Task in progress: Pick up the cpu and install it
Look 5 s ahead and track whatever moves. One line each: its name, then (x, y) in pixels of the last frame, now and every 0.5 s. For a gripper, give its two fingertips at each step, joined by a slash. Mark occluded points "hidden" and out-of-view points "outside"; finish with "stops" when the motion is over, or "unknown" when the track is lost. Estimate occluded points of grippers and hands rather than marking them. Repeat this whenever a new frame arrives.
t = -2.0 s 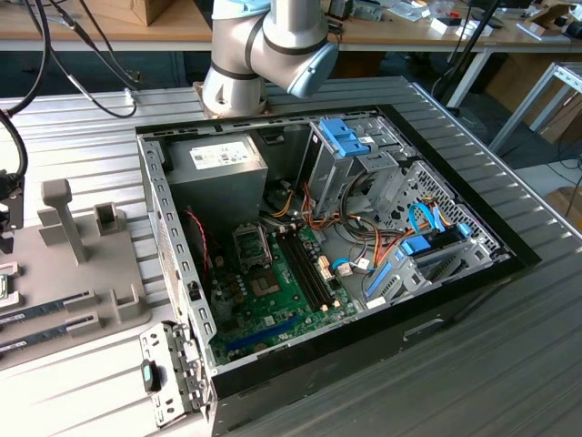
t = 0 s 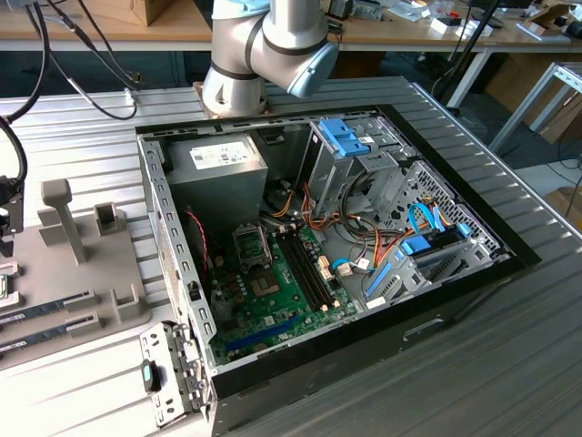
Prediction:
gripper: (4, 249)/outside (6, 250)/outside (7, 252)/outside (8, 253)/outside (8, 254)/outside (5, 259)/outside (7, 263)/outside (7, 265)/outside (8, 267)/outside (7, 269)/outside (7, 272)/outside

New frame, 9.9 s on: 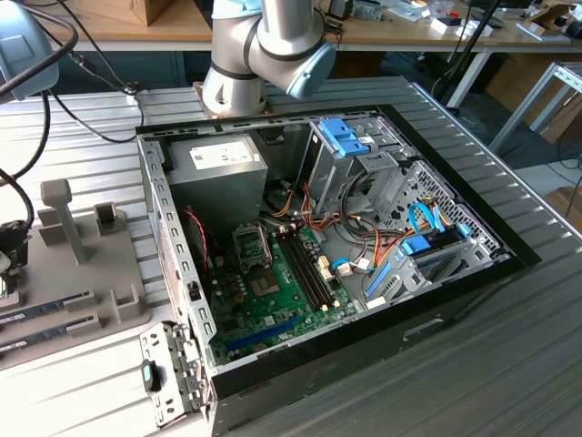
green and silver CPU chip: (2, 287) (2, 287) (2, 287) (2, 285) (1, 279) (1, 275) stops
gripper: (9, 282)/outside (6, 283)/outside (6, 283)/outside (5, 282)/outside (2, 277)/outside (1, 275)/outside stops

